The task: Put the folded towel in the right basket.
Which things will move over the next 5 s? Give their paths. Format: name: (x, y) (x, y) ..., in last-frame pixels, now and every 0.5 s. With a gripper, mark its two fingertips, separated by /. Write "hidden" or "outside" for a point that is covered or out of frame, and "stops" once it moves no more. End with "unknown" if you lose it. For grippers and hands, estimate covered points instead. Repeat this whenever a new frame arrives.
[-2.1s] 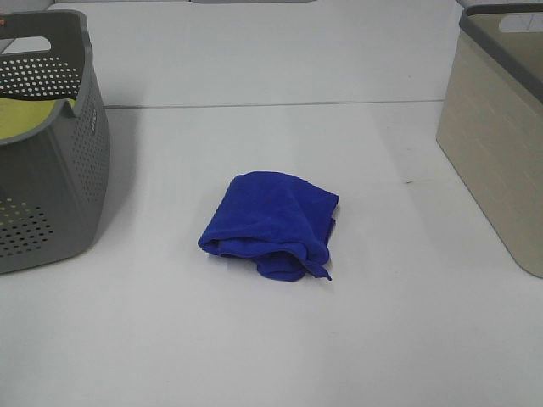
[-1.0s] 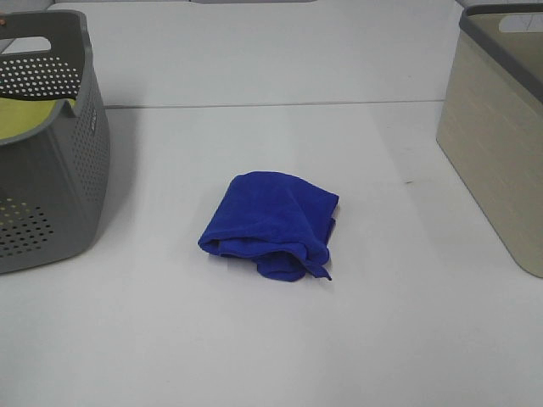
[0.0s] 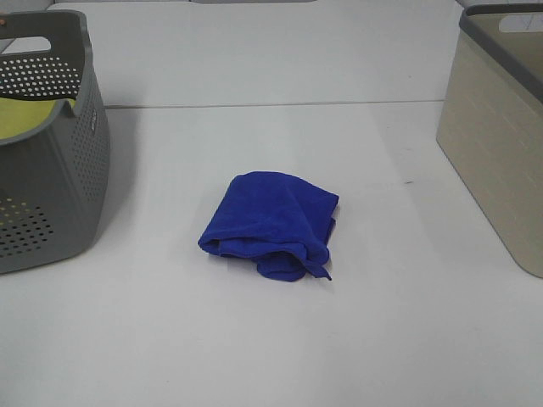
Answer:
black robot gripper: outside outside outside outside outside outside outside (386, 17)/(444, 46) (303, 40)/(347, 88) (293, 97)/(339, 134) (291, 155)/(347, 165)

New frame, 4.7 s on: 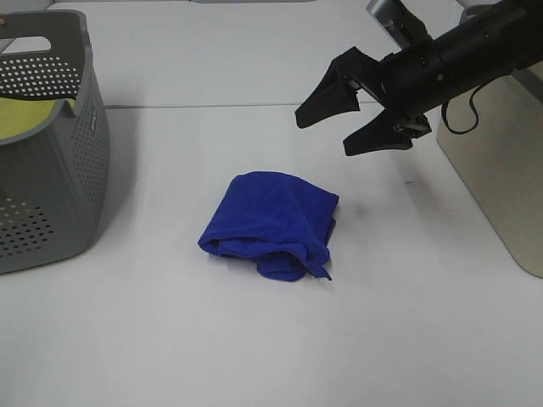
folded blue towel: (271, 223) (271, 223) (270, 223) (252, 226) (247, 231) (254, 213) (262, 165) (368, 106) (446, 63) hidden hidden
black robot gripper: (299, 120)/(346, 148) (288, 171)/(347, 175) (289, 213)/(345, 220) (263, 219)/(317, 225) (260, 228)/(293, 229) (271, 206)/(283, 203) (271, 145)/(283, 142) (381, 75)/(392, 72) (461, 24)/(472, 21) outside outside

